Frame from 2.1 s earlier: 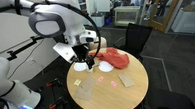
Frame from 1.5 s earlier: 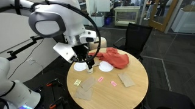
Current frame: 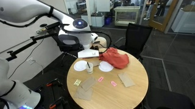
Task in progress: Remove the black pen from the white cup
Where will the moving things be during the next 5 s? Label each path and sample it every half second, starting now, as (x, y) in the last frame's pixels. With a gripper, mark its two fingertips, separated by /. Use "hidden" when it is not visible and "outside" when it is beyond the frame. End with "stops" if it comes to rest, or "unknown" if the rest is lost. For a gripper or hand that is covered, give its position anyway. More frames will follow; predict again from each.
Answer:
gripper: (96, 54)/(86, 55) (95, 54)/(85, 56) (94, 54)/(85, 56) (92, 54)/(84, 57) (92, 56)/(84, 60) (91, 57)/(84, 61) (91, 60)/(84, 63) (90, 62)/(84, 64) (91, 63)/(86, 64) (90, 64)/(87, 65) (90, 64)/(87, 66)

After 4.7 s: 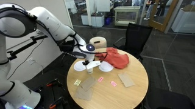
black pen: hidden hidden hidden hidden hidden hidden hidden (94, 59) (97, 64) hidden (102, 86)
gripper: (90, 64)/(87, 65) (91, 65)/(88, 66) (91, 65)/(88, 66) (90, 65)/(88, 66) (90, 65)/(89, 66) (90, 61)/(89, 62) (89, 55)/(88, 55) (92, 55)/(91, 56) (98, 65)/(96, 66) (100, 73)/(99, 74) (102, 82)/(101, 82)

